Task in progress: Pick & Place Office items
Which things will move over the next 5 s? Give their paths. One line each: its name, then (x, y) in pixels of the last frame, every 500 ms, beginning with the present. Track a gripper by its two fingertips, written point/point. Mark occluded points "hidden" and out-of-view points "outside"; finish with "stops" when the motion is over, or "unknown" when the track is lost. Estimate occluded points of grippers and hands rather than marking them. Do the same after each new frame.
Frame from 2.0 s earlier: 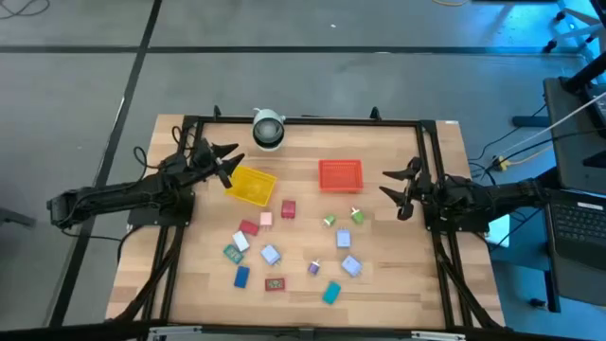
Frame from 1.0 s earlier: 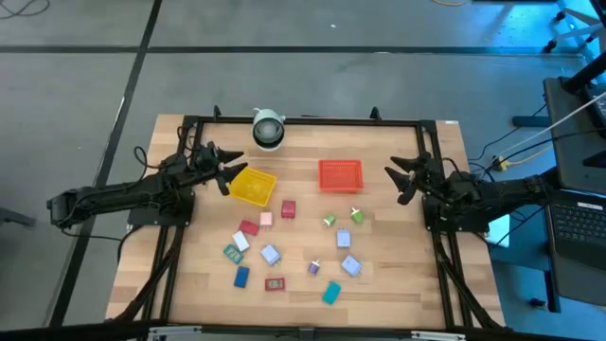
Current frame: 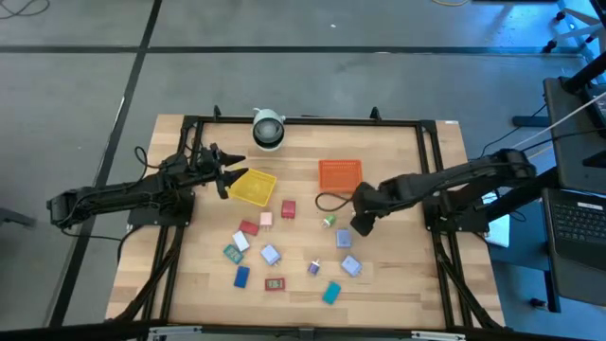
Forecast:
robot's right gripper: (360, 220)/(368, 210) (355, 223)/(367, 212) (353, 219)/(365, 208) (351, 221)/(362, 210) (354, 220)/(360, 214) (356, 217)/(361, 211) (357, 191)/(362, 185) (351, 169)/(356, 163) (351, 161)/(357, 155) (347, 162)/(352, 156) (346, 173)/(351, 166)

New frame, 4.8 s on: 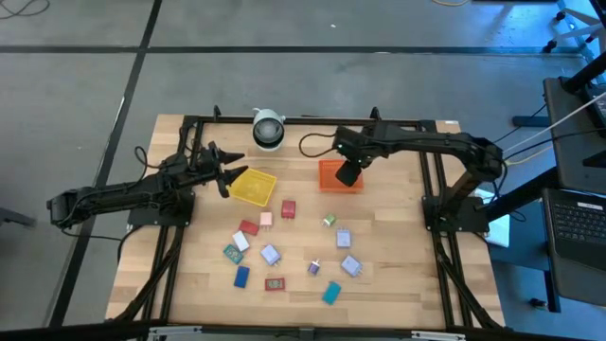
robot's left gripper: (246, 156)/(249, 167) (246, 157)/(249, 167) (246, 156)/(249, 167) (246, 156)/(249, 167) (247, 159)/(249, 169) (244, 153)/(247, 165) (244, 154)/(246, 166) (248, 156)/(250, 167) (253, 175)/(255, 186) (247, 208)/(244, 221) (250, 221)/(246, 233)
robot's right gripper: (350, 169)/(355, 162) (346, 177)/(350, 170) (345, 180)/(349, 174) (344, 182)/(350, 173) (344, 175)/(351, 165) (353, 151)/(362, 140) (363, 168)/(371, 159) (359, 178)/(365, 167) (359, 179)/(366, 167) stops

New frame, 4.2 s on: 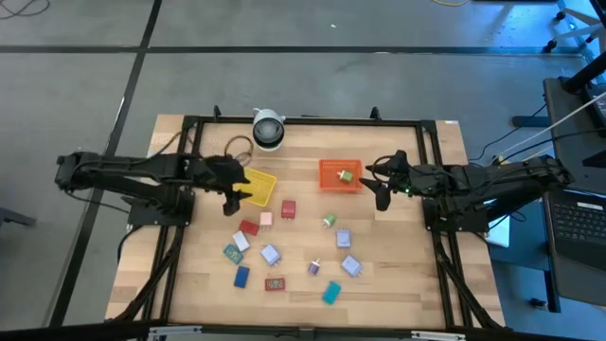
red eraser: (249, 227) hidden hidden hidden hidden hidden hidden (256, 189) (252, 183) (247, 176) (243, 169)
robot's left gripper: (250, 184)/(252, 196) (249, 215)/(245, 227) (251, 222)/(246, 234) (254, 225)/(250, 236) (253, 226)/(249, 238) (253, 228)/(250, 237) (255, 219)/(253, 228) (259, 183)/(260, 194) (245, 164)/(248, 174) stops
robot's right gripper: (360, 180)/(366, 168) (360, 182)/(366, 171) (360, 183)/(366, 171) (360, 184)/(366, 172) (357, 190)/(362, 177) (356, 190)/(362, 177) (356, 190)/(362, 178) (353, 190)/(359, 177) stops

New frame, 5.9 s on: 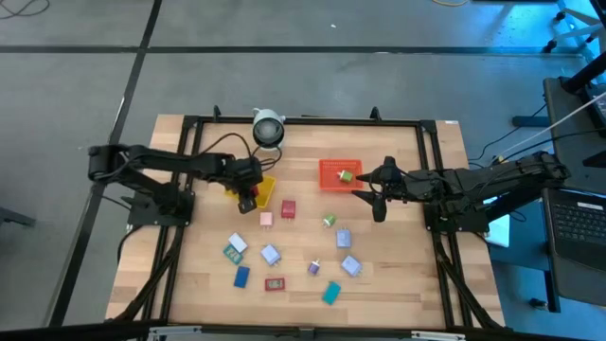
robot's left gripper: (253, 189)/(255, 197) (256, 188)/(259, 198) (254, 187)/(256, 198) (268, 180)/(264, 194) (269, 169)/(270, 183) (251, 160)/(255, 172) (249, 160)/(252, 171) (249, 160)/(252, 171) (248, 159)/(251, 170) (244, 153)/(250, 163) (248, 159)/(251, 169)
robot's right gripper: (352, 192)/(356, 178) (352, 194)/(356, 181) (352, 194)/(356, 181) (352, 195)/(356, 182) (366, 184)/(372, 170) (386, 184)/(392, 176) (375, 196)/(379, 185) (366, 217)/(365, 201) (354, 226)/(362, 217) (345, 237)/(357, 229) (337, 235)/(353, 232)

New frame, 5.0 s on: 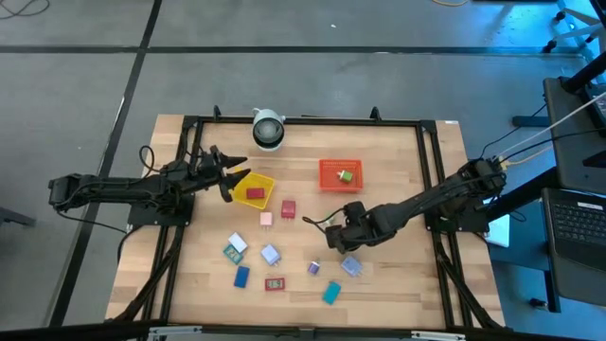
light blue plug charger: hidden hidden hidden hidden hidden hidden (366, 197) (381, 169) (369, 158) (351, 155) (345, 154)
robot's right gripper: (337, 235)/(353, 232) (334, 242)/(351, 240) (333, 239)/(349, 237) (334, 240)/(349, 238) (335, 241)/(347, 239) (337, 235)/(349, 232) (353, 197)/(365, 191) (377, 174)/(386, 167) (363, 166)/(369, 157) (344, 164)/(349, 156) (339, 161)/(345, 155)

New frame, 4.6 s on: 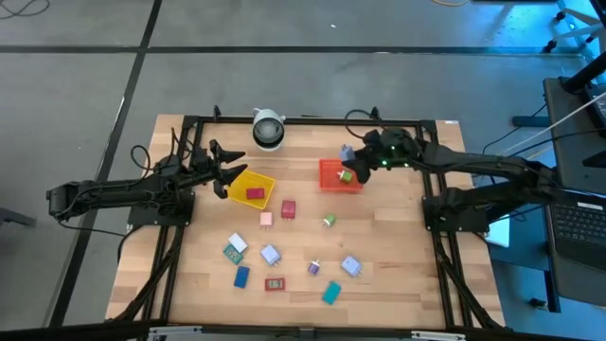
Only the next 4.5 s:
light blue plug charger: (347, 154) (345, 153) (338, 164) (334, 170) hidden (332, 181) stops
robot's left gripper: (246, 154)/(248, 165) (246, 154)/(248, 165) (246, 154)/(248, 165) (246, 154)/(248, 165) (247, 155)/(249, 166) (248, 156)/(250, 167) (248, 157)/(250, 168) (249, 160)/(250, 172) (250, 165)/(250, 177) (250, 165)/(250, 177)
robot's right gripper: (342, 163)/(347, 156) (340, 161)/(347, 155) (338, 166)/(346, 159) (331, 179)/(339, 172) (331, 178)/(339, 171) (330, 182)/(339, 173) (334, 175)/(342, 165) (337, 174)/(343, 164) (342, 210)/(344, 197) (354, 198)/(363, 187)

